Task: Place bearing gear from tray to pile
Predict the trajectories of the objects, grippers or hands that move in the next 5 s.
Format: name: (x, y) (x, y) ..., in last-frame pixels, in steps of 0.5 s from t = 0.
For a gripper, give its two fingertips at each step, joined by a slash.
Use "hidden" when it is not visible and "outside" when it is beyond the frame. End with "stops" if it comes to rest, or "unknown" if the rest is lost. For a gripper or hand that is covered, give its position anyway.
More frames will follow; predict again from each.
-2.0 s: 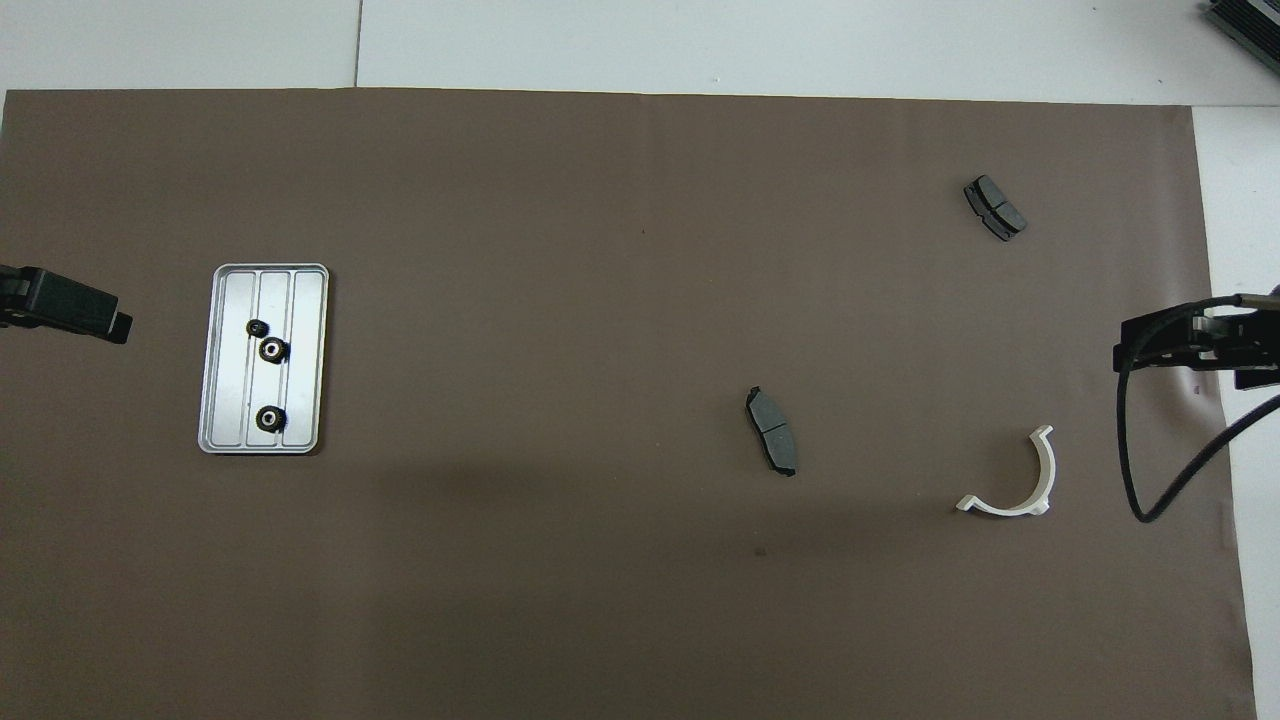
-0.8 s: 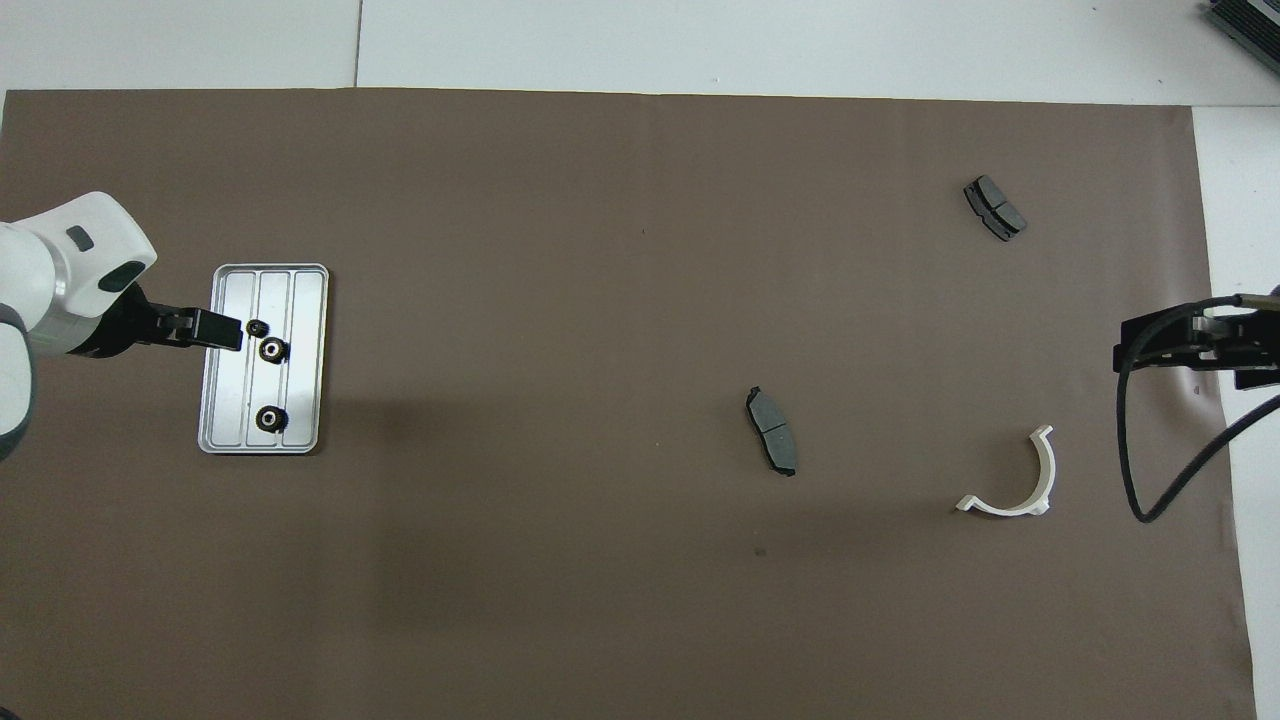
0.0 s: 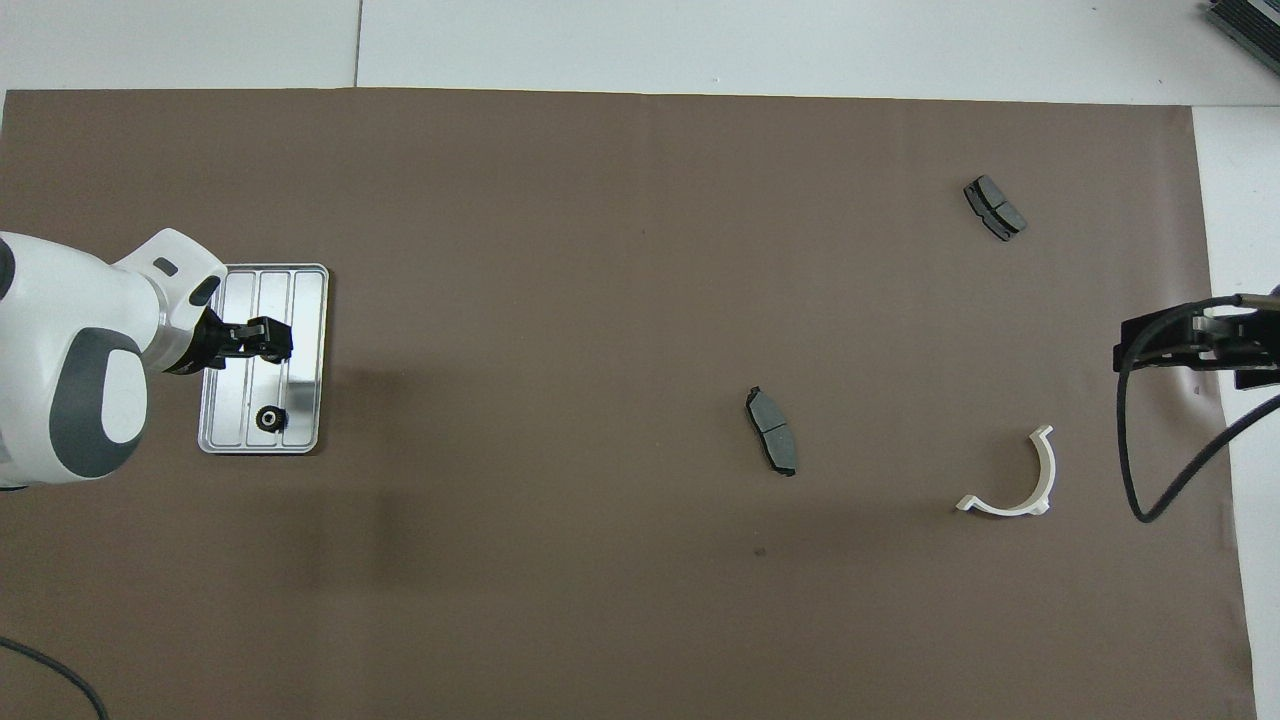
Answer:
black bearing gear with silver centre: (274, 350) (274, 350) (274, 350) (274, 350) (274, 350) hidden hidden hidden (630, 408) (630, 408) hidden
robot's left gripper: (286, 346)/(226, 358) (298, 341)/(250, 357) (292, 340)/(259, 353) (288, 341)/(264, 350) (320, 309)/(294, 318) (508, 355)/(484, 366) (625, 404)/(601, 415) (651, 382)/(597, 408) (447, 301)/(382, 337) (309, 340)/(239, 349) (294, 397)/(231, 392)
robot's right gripper: (1239, 374)/(1124, 358) (1239, 374)/(1124, 358) (1239, 374)/(1124, 358) (1235, 368)/(1120, 355) (1221, 346)/(1108, 341) (1206, 328)/(1096, 327) (1141, 298)/(1041, 299) (1004, 298)/(917, 302) (853, 342)/(770, 343) (704, 383)/(630, 386) (669, 400)/(601, 408)

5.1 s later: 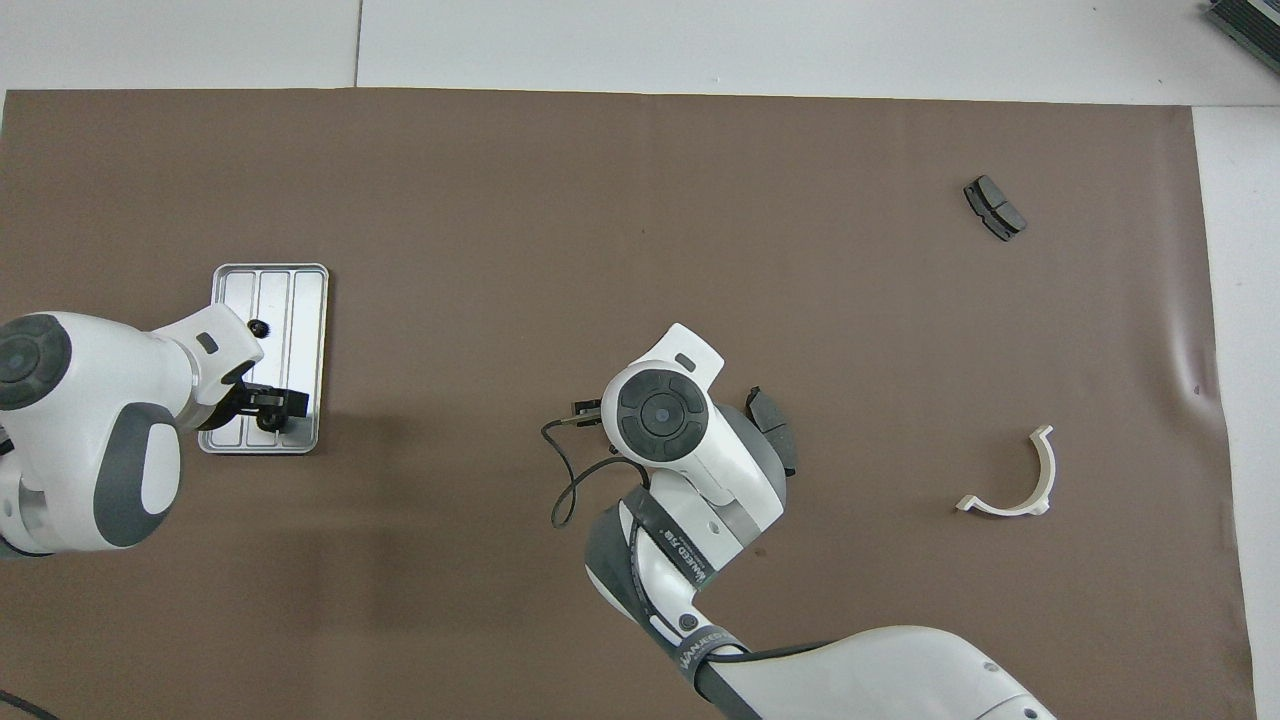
black bearing gear with silver centre: (270, 418) (270, 418) (270, 418) (270, 418) (271, 416) (276, 408) hidden hidden hidden hidden (604, 346)
robot's left gripper: (296, 403)/(234, 398) (294, 431)/(238, 427) (286, 426)/(236, 423) (292, 428)/(247, 427) (287, 425)/(258, 425) (279, 392)/(256, 391) (360, 344)/(337, 347) (541, 392)/(518, 399) (615, 349)/(594, 358) (640, 345)/(597, 363) (561, 291)/(496, 325)
robot's right gripper: (669, 400)/(601, 407) (658, 406)/(598, 414) (650, 407)/(606, 414) (641, 404)/(616, 409) (696, 359)/(668, 360) (890, 300)/(860, 301) (1013, 312)/(985, 314) (1001, 320)/(974, 322) (1025, 292)/(952, 297) (953, 291)/(876, 293) (890, 305)/(813, 304)

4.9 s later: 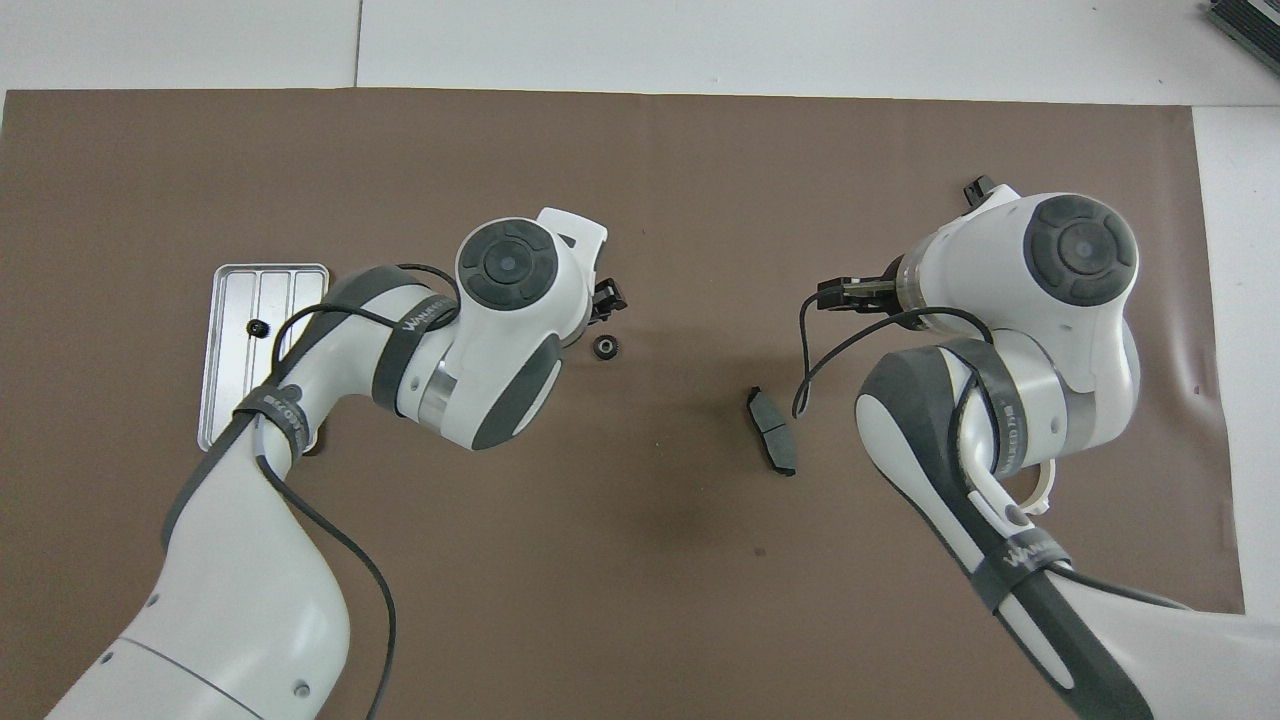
black bearing gear with silver centre: (604, 346) (604, 346) (604, 346) hidden hidden hidden hidden hidden hidden hidden (916, 378)
small black bearing gear: (256, 328) hidden (256, 328) (256, 328) (256, 328) (256, 328) (256, 328) (262, 320) hidden hidden (618, 396)
robot's left gripper: (595, 309)/(531, 340) (380, 257)/(307, 290) (276, 295)/(204, 313) (290, 322)/(229, 336) (279, 319)/(240, 330) (272, 320)/(246, 327) (268, 319)/(251, 324) (328, 287)/(311, 293) (542, 339)/(526, 347) (622, 386)/(603, 394) (634, 337)/(569, 363)
robot's right gripper: (910, 301)/(833, 300) (752, 324)/(676, 322) (651, 336)/(581, 337) (646, 340)/(578, 342) (638, 345)/(590, 348) (622, 340)/(597, 341) (705, 287)/(677, 286) (906, 314)/(877, 316) (945, 364)/(919, 367) (933, 380)/(908, 382) (953, 353)/(890, 358)

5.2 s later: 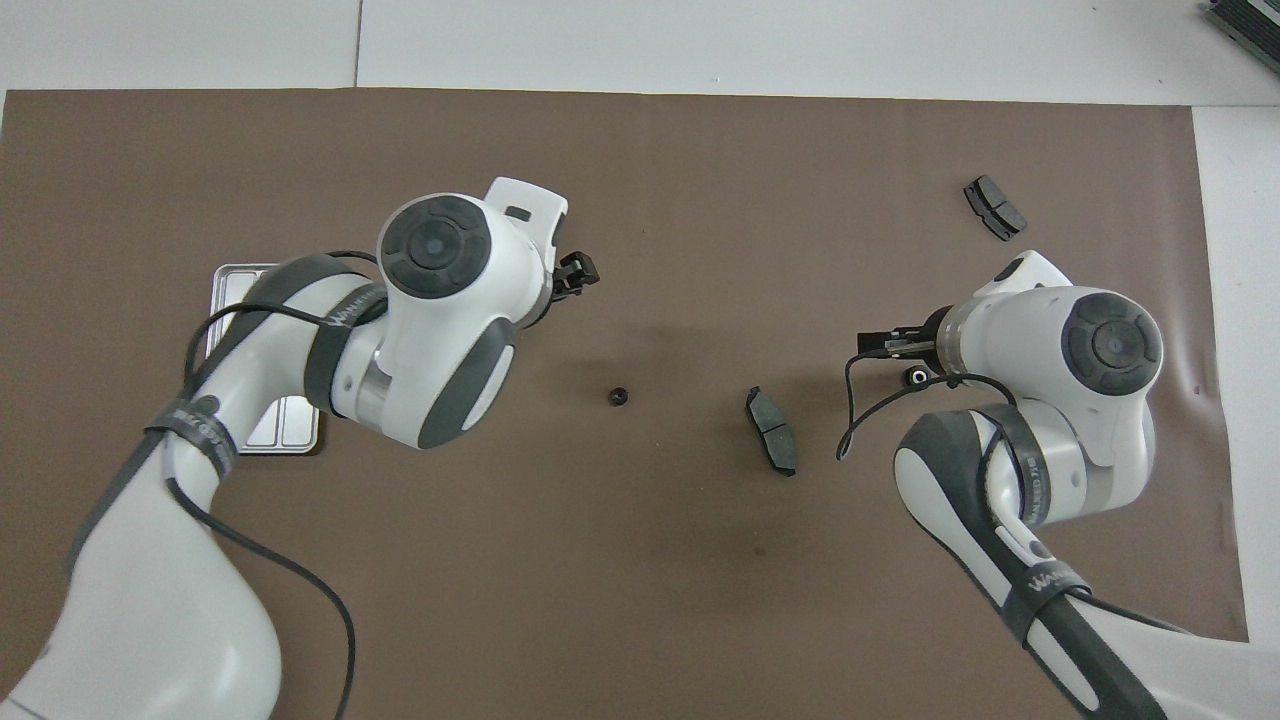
robot's left gripper: (563, 280)/(494, 314) (334, 249)/(253, 271) (230, 275)/(137, 287) (160, 309)/(43, 319) (171, 262)/(59, 269) (179, 267)/(70, 273) (175, 297)/(63, 301) (177, 282)/(65, 286) (167, 284)/(56, 290) stops
robot's right gripper: (942, 336)/(869, 340) (768, 344)/(688, 339) (658, 360)/(586, 360) (661, 380)/(601, 381) (648, 391)/(603, 392) (640, 393)/(604, 394) (633, 394)/(606, 395) (627, 394)/(610, 395) (744, 308)/(725, 307) (908, 250)/(890, 247) (913, 260)/(895, 256)

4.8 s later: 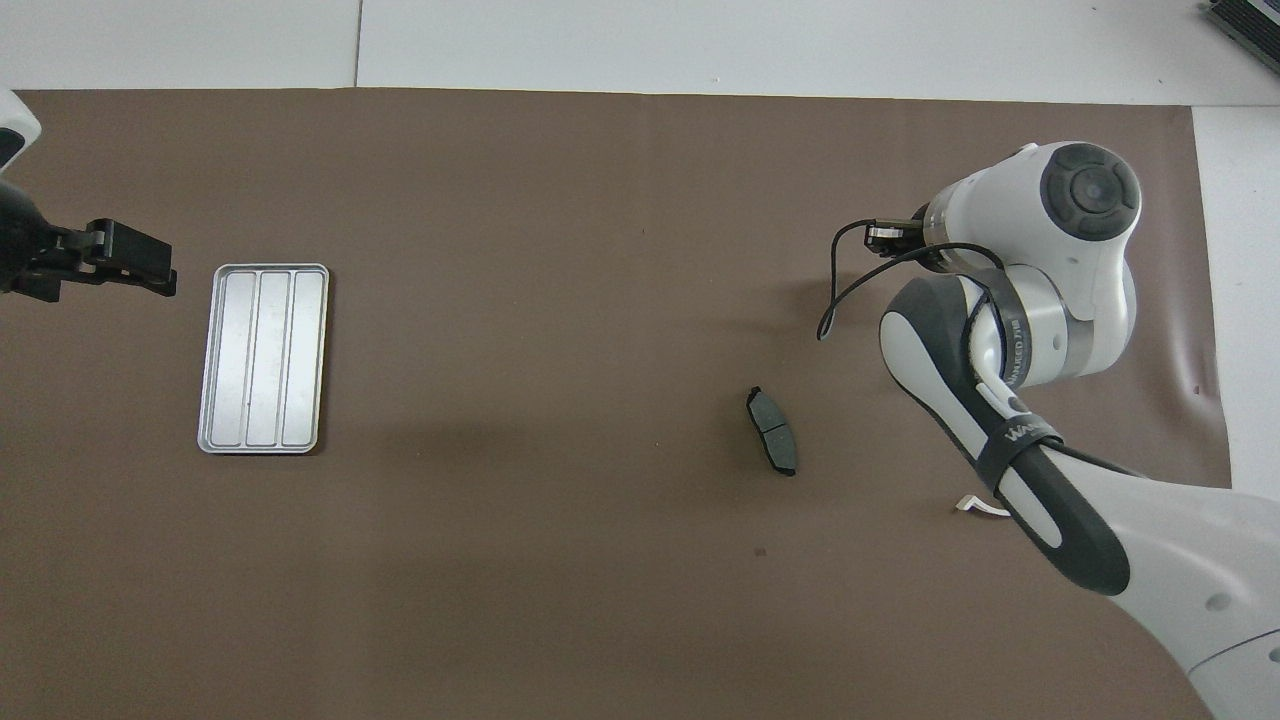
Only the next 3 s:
robot's right gripper: (918, 254)/(902, 251) (931, 259)/(888, 251) (1016, 236)/(937, 226) (1135, 276)/(1037, 264) (1241, 342)/(1130, 323) (1234, 345)/(1124, 327) (1227, 342)/(1117, 330)

